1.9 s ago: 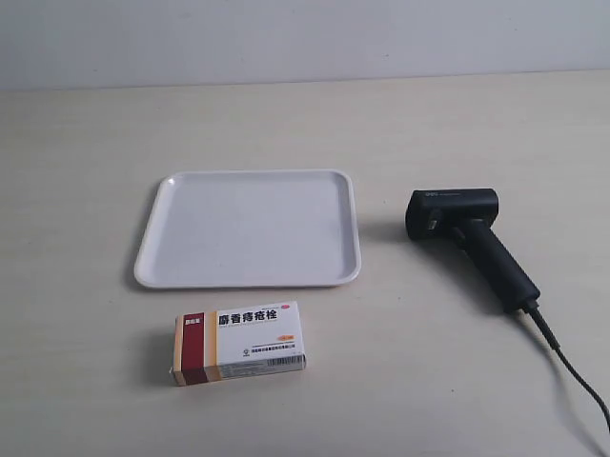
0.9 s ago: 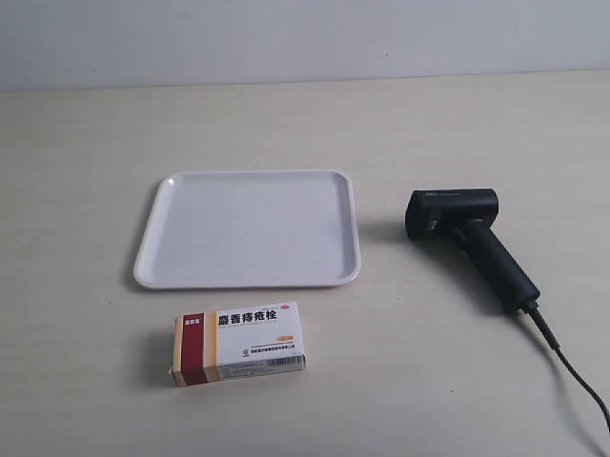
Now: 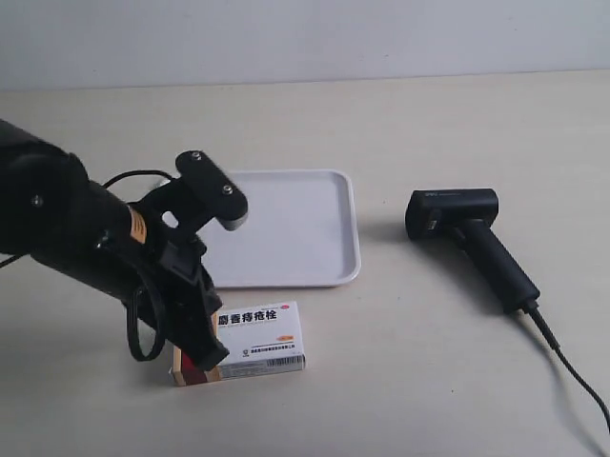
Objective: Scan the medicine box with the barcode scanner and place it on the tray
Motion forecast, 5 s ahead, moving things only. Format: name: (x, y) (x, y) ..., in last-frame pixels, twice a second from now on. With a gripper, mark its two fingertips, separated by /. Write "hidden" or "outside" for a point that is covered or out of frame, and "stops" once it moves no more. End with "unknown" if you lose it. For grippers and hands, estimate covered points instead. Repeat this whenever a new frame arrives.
white and red medicine box: (238, 343) (238, 343) (243, 263) (219, 228) (212, 230) (213, 230) (212, 229) (210, 229) (224, 218) (230, 224) (230, 224)
black corded barcode scanner: (473, 242) (473, 242) (473, 242) (473, 242) (473, 242) (477, 240) (472, 236) (464, 230) (447, 227) stops
robot's left gripper: (215, 311)/(215, 311) (235, 306)/(266, 394) (257, 283)/(265, 341) (230, 204)/(230, 259) (230, 211)/(228, 265) (231, 210)/(229, 264) (207, 201)/(209, 251) (225, 215)/(226, 262) (232, 204)/(248, 241) (233, 200)/(258, 250) (216, 122)/(228, 150)
robot's right gripper: outside outside outside outside (454, 225)/(522, 220) (446, 245)/(490, 238) (445, 239)/(481, 227) (440, 240)/(475, 227) (424, 236)/(458, 227) (413, 239)/(467, 228) (463, 102)/(507, 94)

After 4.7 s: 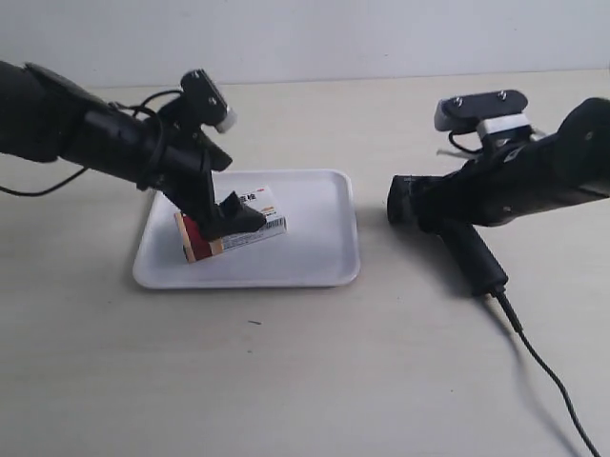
robot's left gripper: (236, 165)/(268, 224) (183, 124)/(185, 126) (103, 171)/(105, 174) outside outside outside outside stops
robot's right gripper: (407, 213)/(473, 201) (576, 77)/(579, 77) outside outside outside outside outside outside outside outside outside

